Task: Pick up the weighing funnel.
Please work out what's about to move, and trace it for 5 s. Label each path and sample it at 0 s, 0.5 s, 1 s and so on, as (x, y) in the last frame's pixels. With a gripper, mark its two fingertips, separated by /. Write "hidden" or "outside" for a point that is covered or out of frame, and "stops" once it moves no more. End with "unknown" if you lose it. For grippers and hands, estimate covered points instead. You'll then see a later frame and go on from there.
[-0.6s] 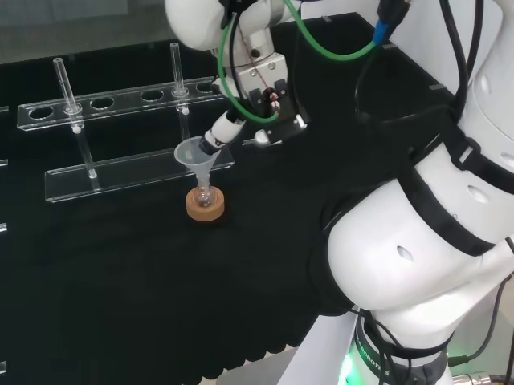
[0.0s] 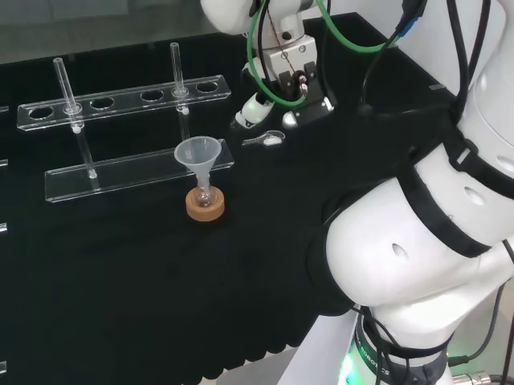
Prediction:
robot gripper: (234, 128)/(247, 87) (248, 125)/(257, 86) (261, 122)/(268, 86) (269, 124)/(274, 90) (270, 132)/(272, 101) (270, 141)/(271, 113) (271, 145)/(270, 118) (271, 147)/(269, 120) (271, 148)/(269, 122) (271, 148)/(269, 126) (271, 148)/(269, 129)

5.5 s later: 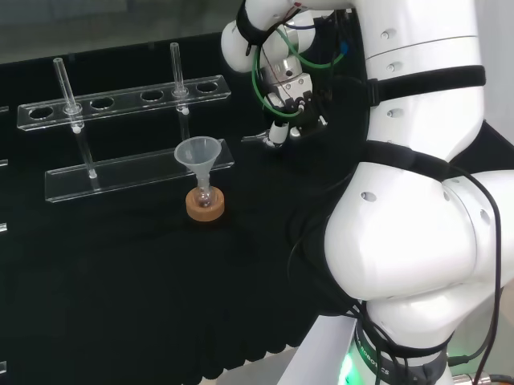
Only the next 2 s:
clear glass weighing funnel with white powder: (265, 137) (264, 136) (264, 129) (269, 116) (274, 111)
robot gripper: (271, 147)/(270, 132) (270, 148)/(269, 133) (270, 139)/(270, 125) (274, 126)/(274, 113) (279, 121)/(279, 107)

